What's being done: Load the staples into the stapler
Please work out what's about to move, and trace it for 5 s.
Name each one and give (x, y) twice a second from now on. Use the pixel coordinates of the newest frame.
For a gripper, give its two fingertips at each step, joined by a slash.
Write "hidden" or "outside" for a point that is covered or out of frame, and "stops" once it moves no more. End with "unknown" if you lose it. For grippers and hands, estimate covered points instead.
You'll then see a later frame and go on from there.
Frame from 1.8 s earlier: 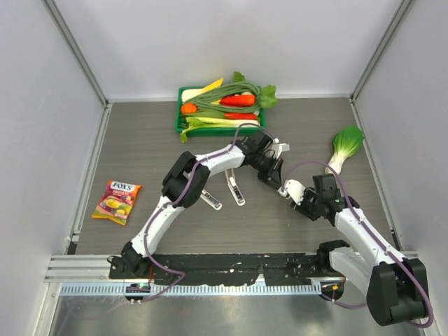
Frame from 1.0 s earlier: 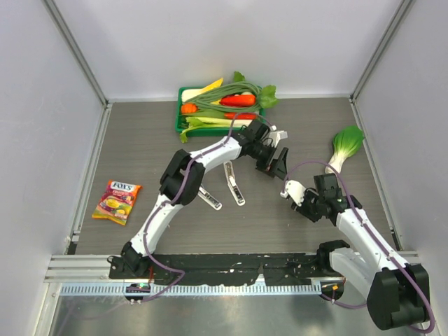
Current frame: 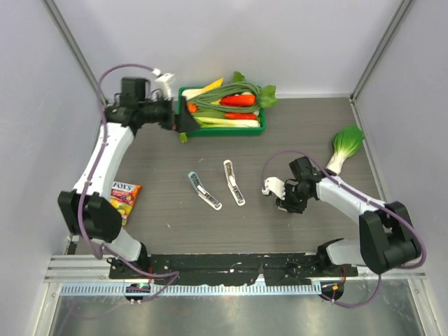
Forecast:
grey staple tray: (284, 207) (278, 199) (276, 195) stops
robot's left gripper: (186, 123)/(202, 127) (146, 152)/(165, 156) (143, 157)/(162, 160) (141, 157)/(160, 160) (140, 157)/(159, 159) stops
robot's right gripper: (289, 211)/(290, 205) (278, 200)/(277, 188) (276, 190)/(281, 180) (276, 196)/(282, 189) (285, 207)/(292, 197) (285, 201)/(292, 190) (285, 195)/(292, 185) (277, 188)/(282, 182) (275, 190)/(279, 185) (278, 192)/(281, 188) (278, 193)/(281, 189)

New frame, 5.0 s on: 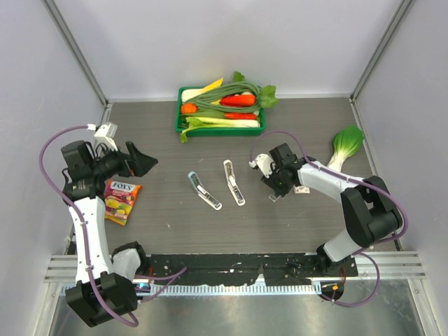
robot's right gripper: (278, 193)/(281, 189) (277, 193)/(279, 190) (278, 191)/(279, 189) (274, 179)/(275, 177) (268, 176)/(269, 174) (265, 176)/(270, 171) (264, 174)/(268, 171) (264, 174)/(267, 172) (266, 176)/(270, 172) (267, 175)/(269, 173) (266, 162)/(268, 160)

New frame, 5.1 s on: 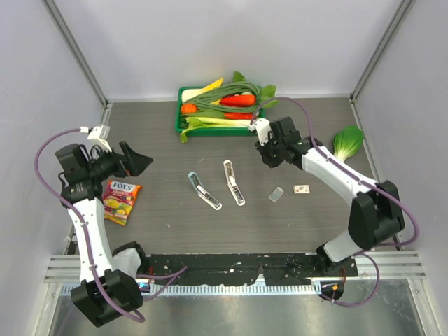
robot's right gripper: (264, 162)/(267, 159) (222, 172)/(224, 170) (211, 193)/(212, 190) (209, 197)/(211, 194) stops

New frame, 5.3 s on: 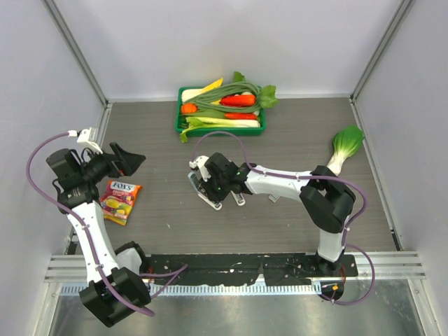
robot's left gripper: (126, 156)/(143, 155) (126, 156)/(144, 155) (126, 156)/(144, 155) (126, 156)/(143, 155) (126, 156)/(143, 155) (139, 152)/(155, 153) (140, 153)/(157, 156) stops
robot's right gripper: (210, 199)/(212, 197) (210, 199)/(212, 197) (210, 199)/(213, 196) (210, 200)/(213, 196) (214, 199)/(217, 193) (229, 189)/(233, 182) (270, 191)/(274, 185) (273, 199)/(276, 194) (272, 197)/(275, 192) (273, 196)/(274, 193) (273, 187)/(275, 185)

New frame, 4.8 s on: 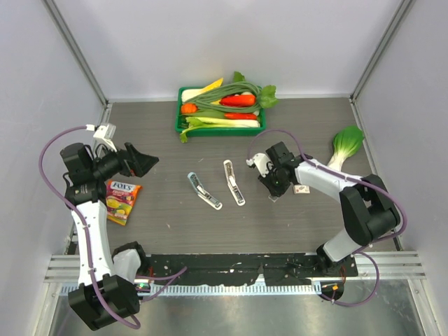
robot's right gripper: (273, 194)/(275, 192) (261, 172)/(264, 170) (236, 178)/(238, 177) (234, 185)/(237, 184) (238, 191)/(240, 190) stops

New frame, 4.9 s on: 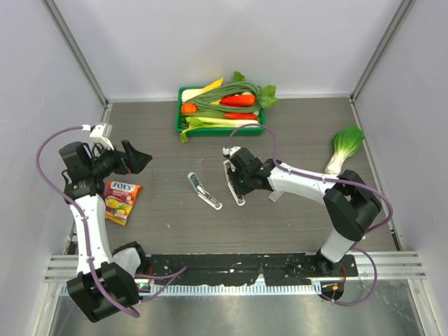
white stapler: (233, 183) (233, 183) (233, 183) (233, 183) (233, 183) (233, 183) (233, 183) (233, 183) (231, 182) (238, 169) (237, 168)
robot's left gripper: (132, 155)/(150, 155) (132, 155)/(151, 155) (132, 155)/(150, 155) (132, 155)/(150, 155) (132, 155)/(150, 155) (131, 154)/(150, 154) (154, 132)/(172, 136) (185, 123)/(202, 128) (206, 133)/(217, 137) (215, 132)/(222, 134) (221, 140)/(224, 141)
robot's right gripper: (237, 192)/(239, 190) (236, 192)/(239, 190) (237, 192)/(239, 191) (237, 192)/(239, 190) (236, 193)/(240, 190) (237, 189)/(242, 185) (238, 195)/(243, 190) (238, 199)/(243, 195) (241, 194)/(244, 191) (247, 181)/(250, 178) (246, 179)/(249, 176)

